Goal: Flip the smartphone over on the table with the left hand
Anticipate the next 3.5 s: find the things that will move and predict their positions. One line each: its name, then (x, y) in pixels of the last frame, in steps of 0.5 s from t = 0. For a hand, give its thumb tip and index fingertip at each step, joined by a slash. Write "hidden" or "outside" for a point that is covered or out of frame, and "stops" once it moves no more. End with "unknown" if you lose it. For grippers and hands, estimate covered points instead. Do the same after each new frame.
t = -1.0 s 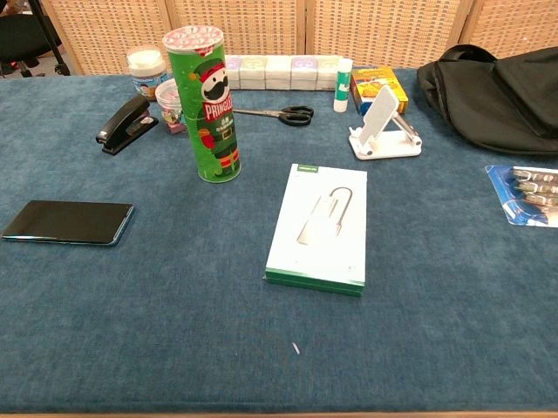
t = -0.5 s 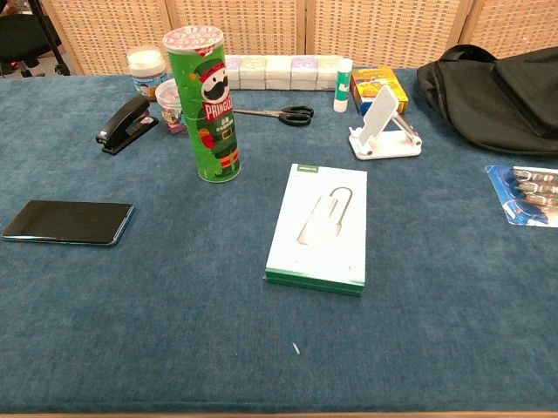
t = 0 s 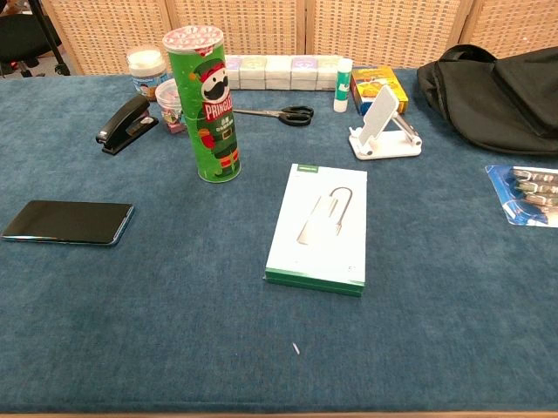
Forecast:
light blue smartphone: (69, 222) (69, 222) (69, 222) (67, 222) (59, 221) (63, 208) (83, 197) (84, 198)
left robot hand: outside (17, 240)/(53, 171) (49, 248)/(81, 182) (57, 249)/(88, 188) (47, 239)/(77, 203) (35, 199)/(73, 190) (47, 164)/(83, 117) (0, 173)/(25, 65)

